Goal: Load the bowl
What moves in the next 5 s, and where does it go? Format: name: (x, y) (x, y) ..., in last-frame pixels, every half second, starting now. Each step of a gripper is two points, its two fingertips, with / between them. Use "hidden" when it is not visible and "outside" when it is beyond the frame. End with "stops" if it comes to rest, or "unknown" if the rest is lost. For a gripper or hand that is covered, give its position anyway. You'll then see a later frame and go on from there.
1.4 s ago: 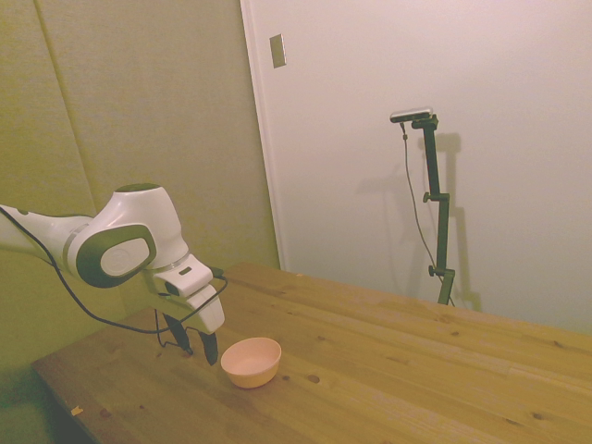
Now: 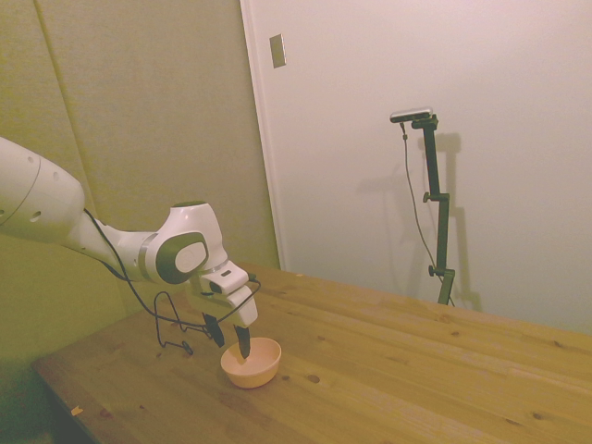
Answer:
pink bowl: (251, 363) (251, 363) (251, 363) (245, 352) (225, 314) (202, 306) (186, 306) (181, 307) (179, 310) (179, 312) (179, 315)
gripper: (245, 351)/(222, 341) (242, 353)/(226, 345) (240, 352)/(232, 348) (231, 340)/(230, 340) (204, 289)/(204, 289) (178, 282)/(178, 282) (168, 285)/(168, 285) (163, 289)/(163, 289) (162, 292)/(162, 292) stops

